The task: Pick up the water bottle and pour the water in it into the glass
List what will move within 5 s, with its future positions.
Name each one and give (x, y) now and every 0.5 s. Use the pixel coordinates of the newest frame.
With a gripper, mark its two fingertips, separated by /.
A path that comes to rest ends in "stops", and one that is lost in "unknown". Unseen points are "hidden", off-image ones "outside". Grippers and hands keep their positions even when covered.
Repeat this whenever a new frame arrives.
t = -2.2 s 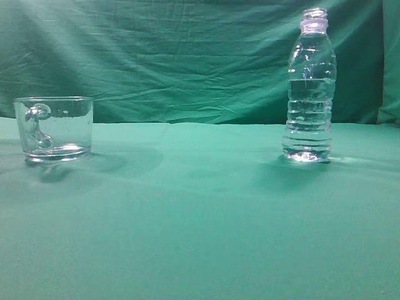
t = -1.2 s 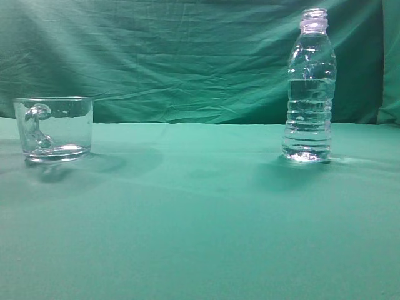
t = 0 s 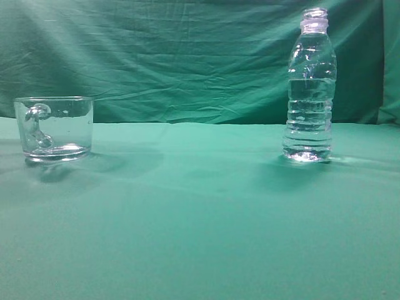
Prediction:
clear plastic water bottle: (311, 86) (311, 86) (311, 86) (311, 86) (311, 86) (308, 81) (296, 57) (284, 32) (245, 9) (166, 10) (127, 36)
robot's right gripper: outside outside outside (323, 45)/(378, 55) (283, 82)/(333, 89) (283, 100)/(328, 105) (283, 103)/(312, 106) (282, 101)/(300, 102) (226, 3)/(242, 2) (151, 26)/(164, 20) (125, 71)/(134, 61)

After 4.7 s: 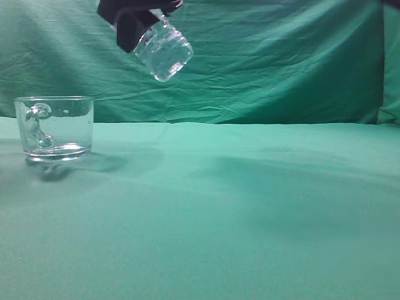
clear plastic water bottle: (131, 18) (124, 49) (127, 45) (130, 40) (130, 36) (131, 35) (133, 33) (143, 11) (197, 0) (299, 0) (345, 20)
robot's right gripper: (124, 47)/(136, 39) (130, 71)/(137, 59) (136, 59)/(138, 44) (140, 54)/(139, 38) (140, 55)/(137, 39) (140, 54)/(137, 39) (142, 55)/(140, 39) (143, 70)/(150, 57) outside outside (322, 28)/(342, 32)

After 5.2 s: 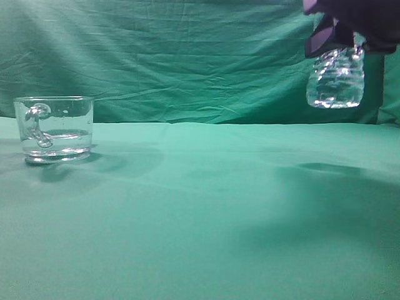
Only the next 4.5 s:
clear plastic water bottle: (341, 34) (325, 86) (321, 86) stops
robot's right gripper: (308, 55)/(327, 58) (297, 102)/(314, 104) (284, 98)/(320, 102) (289, 10)/(331, 19) outside outside stops

